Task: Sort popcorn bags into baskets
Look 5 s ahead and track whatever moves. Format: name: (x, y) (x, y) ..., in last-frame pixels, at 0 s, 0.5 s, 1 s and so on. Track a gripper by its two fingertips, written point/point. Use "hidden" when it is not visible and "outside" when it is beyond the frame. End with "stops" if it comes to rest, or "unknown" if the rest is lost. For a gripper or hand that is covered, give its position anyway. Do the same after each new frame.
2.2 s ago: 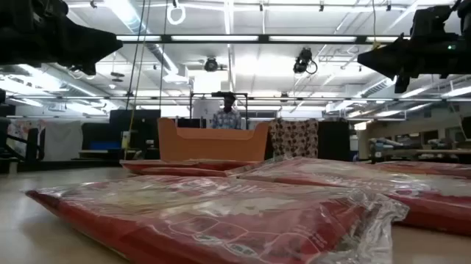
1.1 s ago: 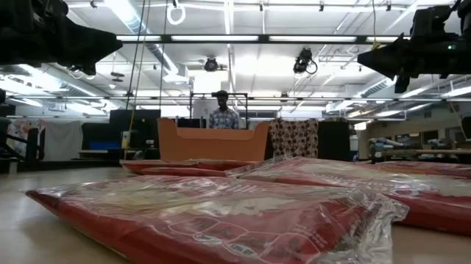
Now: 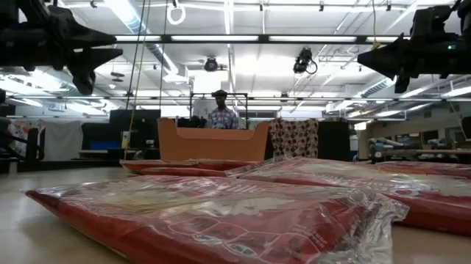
red popcorn bag: (175, 166) (175, 166) (175, 166) (175, 166) (175, 166) (182, 165) (195, 142) (208, 106) (213, 119) hidden hidden
robot's left gripper: (122, 54)/(118, 43) (117, 54)/(109, 42) (135, 101)/(121, 93) (145, 131)/(125, 147) (150, 154)/(126, 181) (152, 163)/(141, 176) (173, 139)/(172, 140) (213, 64)/(213, 64) (200, 122)/(200, 123) (202, 143)/(203, 144) (232, 124)/(232, 128)

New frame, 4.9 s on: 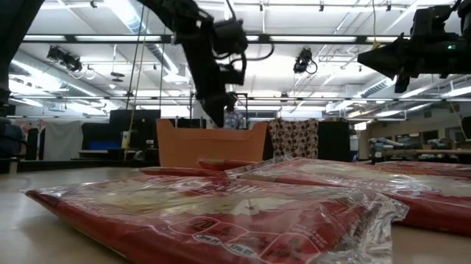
red popcorn bag: (254, 164) (254, 164) (254, 164) (254, 164) (256, 151) (247, 122) (227, 100) hidden hidden hidden hidden
robot's left gripper: (222, 125)/(224, 128) (228, 133)/(221, 141) (226, 150)/(215, 166) (223, 160)/(217, 170) (223, 159)/(222, 160) (220, 86)/(220, 86) (197, 101)/(197, 101) (189, 119)/(190, 124) (229, 109)/(229, 112) (272, 124)/(273, 134) (316, 145)/(317, 162)

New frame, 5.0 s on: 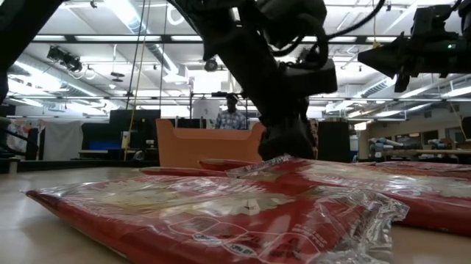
red popcorn bag: hidden hidden (337, 169) (328, 163) (306, 144) (280, 103) (269, 67) (249, 91) hidden hidden hidden
red popcorn bag: hidden hidden (386, 175) (378, 175) (370, 175) stops
robot's left gripper: (316, 145)/(317, 162) (322, 160)/(321, 178) (319, 162)/(317, 178) (311, 169)/(310, 172) (294, 122)/(294, 123) (281, 56)/(281, 56) (258, 29)/(258, 29) (241, 72)/(241, 72) (221, 102)/(221, 102) (191, 130)/(190, 130) (219, 110)/(213, 114)

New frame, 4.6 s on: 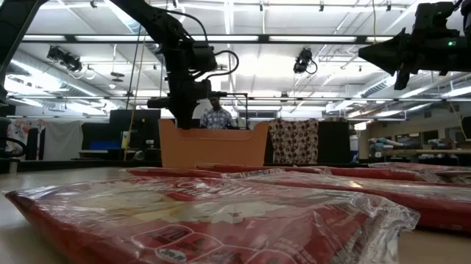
red popcorn bag: (259, 171) (259, 171) (259, 171) (259, 171) (259, 171) (263, 171) (247, 128) (228, 83) hidden hidden hidden
robot's left gripper: (189, 130)/(187, 131) (229, 110)/(225, 114) (257, 114)/(253, 118) (249, 141)/(242, 153) (238, 164)/(229, 180) (227, 176)/(225, 179) (217, 122)/(216, 123) (209, 84)/(209, 85) (195, 127)/(195, 128) (202, 124)/(201, 131) (209, 126)/(201, 132)

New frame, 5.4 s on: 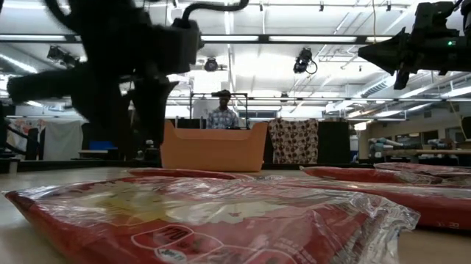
red popcorn bag: (191, 175) (191, 175) (209, 171) (217, 121) (222, 88) (213, 125) hidden hidden hidden hidden hidden
red popcorn bag: (368, 175) (368, 175) (368, 175) (368, 175) (368, 175) (368, 175) (368, 175) (368, 175) (368, 175) (370, 175) (337, 162)
red popcorn bag: (425, 169) (425, 169) (425, 169) (425, 169) (425, 169) (425, 169) (425, 169) (425, 169) (425, 169) (425, 169) (411, 174)
robot's left gripper: (161, 145)/(138, 160) (154, 168)/(139, 185) (144, 183)/(142, 185) (168, 118)/(167, 118) (179, 90)/(179, 90) (184, 124)/(184, 124) (195, 124)/(198, 129) (263, 129)/(263, 134) (309, 150)/(305, 160) (321, 168)/(313, 181) (290, 157)/(290, 157)

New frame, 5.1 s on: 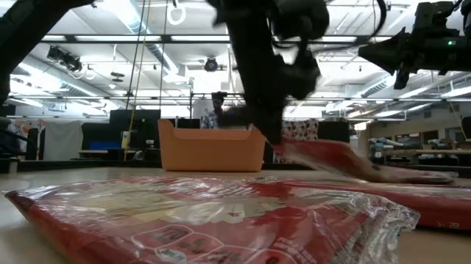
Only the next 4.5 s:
red popcorn bag: (328, 158) (262, 111) (232, 88) (213, 114) (204, 129) (205, 133) (206, 138) stops
robot's left gripper: (280, 144)/(279, 145) (243, 73)/(243, 73) (213, 65)/(213, 65) (190, 104)/(190, 104) (181, 119)/(183, 121) (230, 93)/(232, 94) (238, 93)/(237, 95) (226, 72)/(227, 71) (199, 63)/(199, 60) (188, 66)/(187, 63)
robot's right gripper: (358, 51)/(358, 53) (359, 49)/(359, 51) (359, 48)/(359, 51) (359, 48)/(359, 51) (359, 48)/(359, 51) (359, 48)/(359, 51) (359, 48)/(359, 51) (362, 40)/(361, 43) (363, 19)/(363, 22) (325, 70)/(326, 72)

